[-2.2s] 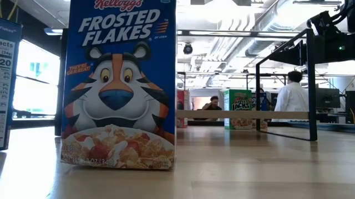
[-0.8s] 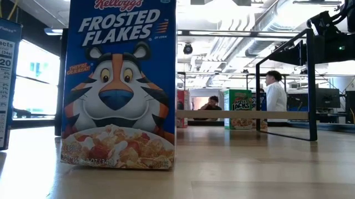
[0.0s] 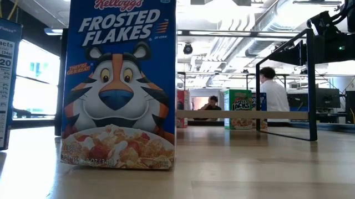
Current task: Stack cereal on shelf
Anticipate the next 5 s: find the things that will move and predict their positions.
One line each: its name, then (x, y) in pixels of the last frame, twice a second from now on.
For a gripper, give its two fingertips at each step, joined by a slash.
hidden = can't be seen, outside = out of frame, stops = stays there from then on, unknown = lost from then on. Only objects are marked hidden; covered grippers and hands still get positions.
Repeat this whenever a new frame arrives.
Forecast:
blue Frosted Flakes box: (2, 84) (2, 84) (20, 85) stops
robot's left gripper: outside outside outside outside (151, 34)/(148, 28) (151, 48)/(149, 44) (153, 58)/(151, 55) (127, 63)/(125, 60) (126, 69)/(123, 67) (127, 70)/(122, 66) (130, 70)/(125, 66)

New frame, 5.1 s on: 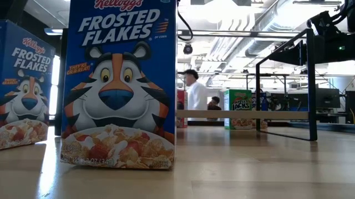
robot's left gripper: (130, 70)/(125, 66) (134, 70)/(130, 67) (139, 70)/(135, 67) (142, 63)/(138, 58) (160, 34)/(159, 28) outside outside (129, 2)/(129, 2) (124, 22)/(124, 22) (121, 20)/(121, 20) (115, 22)/(115, 22)
robot's right gripper: (269, 58)/(269, 58) (269, 58)/(269, 58) (269, 58)/(269, 58) (269, 58)/(269, 58) (269, 58)/(269, 58) (269, 58)/(269, 58) (269, 58)/(269, 58) (269, 56)/(269, 56) (281, 9)/(281, 9) outside outside/(186, 2)

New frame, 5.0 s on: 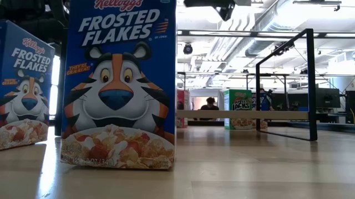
blue Frosted Flakes box: (120, 80) (120, 80) (120, 80) (121, 79) (124, 61) (140, 24) (171, 55) (177, 69) (178, 78) (178, 86) (179, 86)
robot's left gripper: (116, 22)/(116, 22) (116, 25)/(116, 25) (116, 27)/(116, 27) (116, 26)/(116, 26) (117, 30)/(117, 30) (115, 25)/(115, 25) (113, 12)/(113, 12) (114, 14)/(114, 14) (115, 18)/(115, 18) stops
robot's right gripper: outside/(184, 2) outside/(153, 17) outside/(149, 43) (130, 23)/(151, 62) (128, 13)/(142, 42) outside/(158, 10) (169, 47)/(170, 50) (179, 59)/(180, 64) (178, 66)/(179, 70) (178, 72)/(179, 76) (179, 72)/(179, 77)

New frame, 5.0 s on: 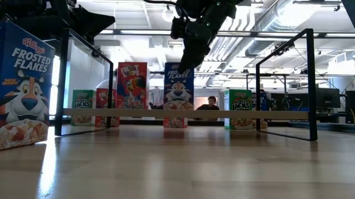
green Apple Jacks box: (238, 109) (238, 109) (238, 109) (238, 109) (238, 109) (238, 109) (238, 109) (238, 109) (238, 109) (235, 97) (231, 76)
robot's right gripper: (179, 72)/(180, 77) (178, 72)/(180, 77) (177, 63)/(178, 68) (177, 56)/(179, 61) (222, 64)/(223, 64) (233, 78)/(234, 80) (234, 90)/(232, 91) (237, 98)/(235, 99) (239, 98)/(237, 99) (230, 81)/(229, 83) (228, 54)/(229, 59)

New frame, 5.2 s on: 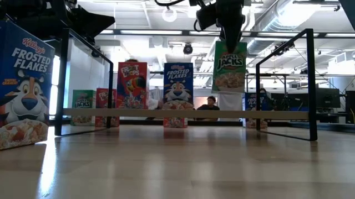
green Apple Jacks box: (230, 67) (233, 85) (231, 86) stops
robot's left gripper: (115, 20)/(115, 19) (115, 19)/(115, 19) (115, 19)/(115, 19) (115, 19)/(115, 19) (115, 19)/(115, 19) (115, 19)/(115, 19) (115, 19)/(115, 19) (115, 19)/(115, 19) (115, 19)/(115, 19) (115, 18)/(115, 18) (119, 6)/(119, 6)
robot's right gripper: (230, 54)/(231, 59) (232, 71)/(232, 75) (231, 75)/(230, 78) (231, 76)/(229, 80) (231, 76)/(227, 80) (228, 75)/(223, 79) (228, 76)/(223, 79) (221, 64)/(219, 68) (214, 39)/(215, 44) (195, 36)/(195, 36) (193, 25)/(193, 25)

